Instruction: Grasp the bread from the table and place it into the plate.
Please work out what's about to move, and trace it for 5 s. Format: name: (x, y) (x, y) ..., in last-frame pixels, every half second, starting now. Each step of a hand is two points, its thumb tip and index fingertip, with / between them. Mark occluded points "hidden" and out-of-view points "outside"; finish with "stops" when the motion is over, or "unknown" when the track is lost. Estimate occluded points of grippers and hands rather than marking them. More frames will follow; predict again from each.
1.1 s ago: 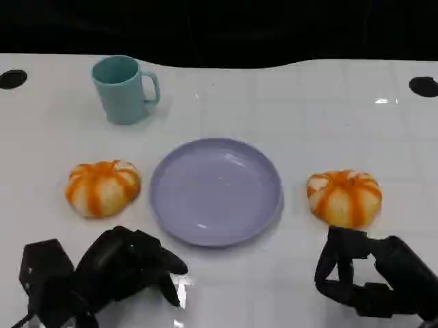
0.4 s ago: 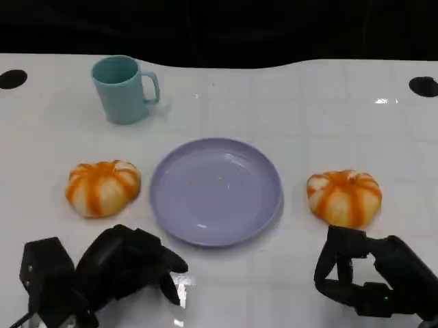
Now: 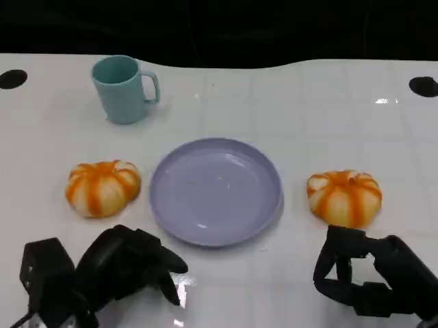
orange striped bread roll: (344, 199) (344, 199) (344, 199) (344, 199) (344, 199) (344, 199) (343, 198) (346, 200) (339, 179) (326, 165) (276, 170)
right robot hand: (315, 282)/(316, 279) (324, 264)/(306, 240) (339, 238)/(320, 182) (348, 245)/(328, 166) (348, 245)/(323, 171) (348, 240)/(323, 171) (348, 234)/(327, 169) (344, 228)/(329, 186) (339, 209)/(327, 167) (326, 196)/(315, 152) (282, 200)/(263, 157)

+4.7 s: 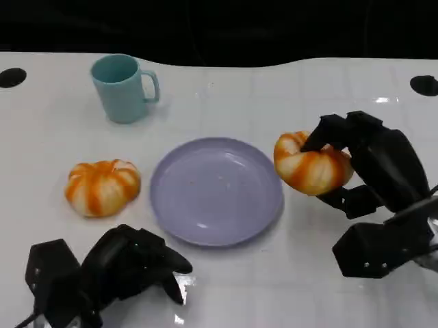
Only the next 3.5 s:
orange striped bread roll: (313, 163) (250, 175) (238, 175) (226, 176) (209, 207) (205, 209) stops
right robot hand: (314, 194)/(301, 150) (260, 204)/(237, 161) (247, 203)/(223, 157) (233, 202)/(209, 152) (237, 192)/(215, 128) (253, 210)/(231, 144) (283, 235)/(262, 192) (312, 265)/(302, 250)

